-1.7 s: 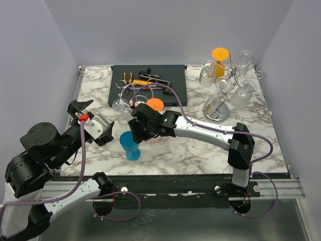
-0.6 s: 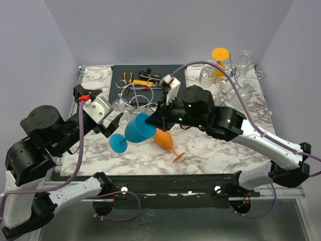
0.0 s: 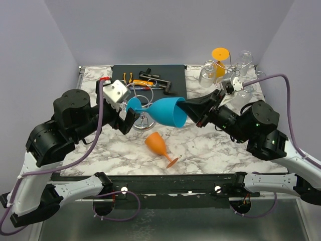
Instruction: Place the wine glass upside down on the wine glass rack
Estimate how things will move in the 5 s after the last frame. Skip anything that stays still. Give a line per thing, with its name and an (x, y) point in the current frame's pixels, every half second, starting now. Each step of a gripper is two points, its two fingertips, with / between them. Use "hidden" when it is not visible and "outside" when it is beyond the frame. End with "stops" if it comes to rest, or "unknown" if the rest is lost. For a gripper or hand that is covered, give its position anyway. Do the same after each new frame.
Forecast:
blue wine glass: (160, 111) (150, 104) (140, 97) (117, 72) (96, 60) (103, 70) (111, 79) (116, 86) (122, 93) (121, 97) (122, 100)
orange wine glass: (159, 147) (161, 146) (164, 144) (166, 143) (164, 144) (160, 147) (161, 146) (163, 145) (164, 144) (162, 145) (160, 146)
robot's left gripper: (122, 96)/(140, 114) (131, 95)/(131, 95) (119, 77)/(119, 78) (112, 57)/(112, 57) (71, 36)/(72, 37) (93, 53)/(93, 53) (104, 61)/(104, 62) (109, 70)/(110, 70) (117, 75)/(117, 76) (117, 79)/(117, 82) (117, 78)/(119, 86)
robot's right gripper: (178, 101)/(178, 101) (174, 102)/(177, 99) (169, 112)/(183, 98) (168, 112)/(185, 101) (175, 114)/(191, 104) (174, 117)/(191, 108) (178, 117)/(194, 109) stops

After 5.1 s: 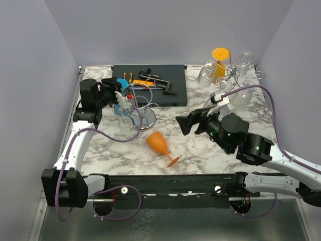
orange wine glass: (160, 147) (162, 145) (162, 145) (162, 145) (161, 146) (161, 146) (161, 146) (158, 143) (158, 140) (159, 135) (161, 134)
robot's left gripper: (117, 78)/(119, 87) (114, 71)/(119, 83) (116, 76)/(120, 90) (114, 70)/(121, 88) (102, 46)/(120, 67) (105, 66)/(124, 88) (113, 74)/(128, 95) (113, 77)/(128, 99) stops
robot's right gripper: (177, 116)/(195, 109) (177, 115)/(195, 109) (178, 115)/(196, 108) (178, 116)/(196, 110) (167, 142)/(182, 134) (172, 157)/(184, 150) (170, 165)/(179, 162) (170, 155)/(176, 154) (177, 145)/(178, 145) (177, 139)/(186, 136) (178, 140)/(183, 138)

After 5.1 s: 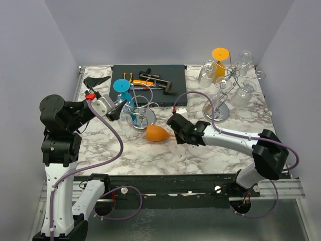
orange wine glass: (161, 134) (161, 137) (166, 129) (168, 125) (165, 120) (160, 120) (156, 119) (153, 117) (153, 116) (155, 116) (156, 117)
robot's left gripper: (112, 77)/(127, 99) (112, 77)/(127, 99) (111, 77)/(127, 100) (110, 78)/(126, 101) (110, 79)/(126, 101) (110, 79)/(126, 101) (110, 79)/(126, 101) (110, 79)/(126, 101) (110, 80)/(126, 102) (109, 81)/(126, 102) (106, 81)/(125, 101)
robot's right gripper: (178, 138)/(182, 137) (181, 133)/(181, 133) (188, 119)/(188, 119) (184, 111)/(184, 111) (178, 104)/(178, 104) (168, 108)/(168, 108) (162, 107)/(162, 107) (159, 105)/(159, 105) (155, 109)/(155, 107) (154, 117)/(154, 105) (157, 120)/(163, 99)

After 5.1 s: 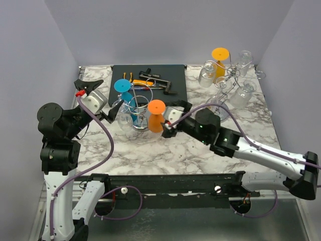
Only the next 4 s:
robot's left gripper: (104, 81)/(124, 99) (98, 93)/(119, 101) (86, 93)/(107, 96) (85, 111)/(103, 110) (93, 118)/(108, 116) (95, 116)/(110, 114) (103, 114)/(118, 113) (102, 113)/(117, 111) (103, 112)/(118, 111)
robot's right gripper: (161, 122)/(170, 102) (193, 129)/(210, 122) (224, 117)/(240, 123) (242, 120)/(253, 133) (245, 117)/(258, 129) (241, 112)/(254, 121) (238, 113)/(253, 120) (231, 110)/(246, 114) (227, 109)/(243, 111)

